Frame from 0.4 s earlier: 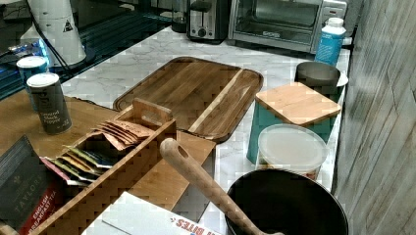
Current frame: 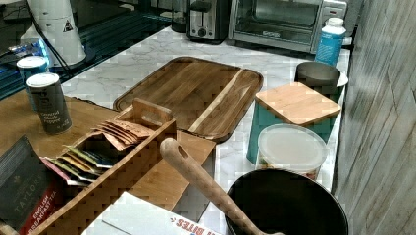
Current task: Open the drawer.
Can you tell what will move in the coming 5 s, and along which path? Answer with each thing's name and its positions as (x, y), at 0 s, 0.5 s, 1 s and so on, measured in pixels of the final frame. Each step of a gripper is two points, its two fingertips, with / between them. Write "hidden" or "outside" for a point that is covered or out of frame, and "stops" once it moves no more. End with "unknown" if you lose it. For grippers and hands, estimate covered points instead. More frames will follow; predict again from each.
robot gripper: outside outside outside (170, 55)/(200, 43) (141, 67)/(181, 56) (132, 78)/(173, 66) (135, 88)/(171, 75) (138, 99)/(169, 85) (135, 113)/(165, 100) (132, 126)/(161, 115) (137, 122)/(166, 111)

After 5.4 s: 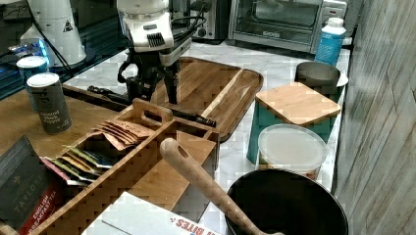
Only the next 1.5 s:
wooden drawer with black handle: (106, 154) (125, 133) (139, 120) (148, 112)
robot gripper: (142, 116)/(173, 103) (160, 101)/(189, 90) (169, 91)/(195, 80) (175, 83)/(198, 73)

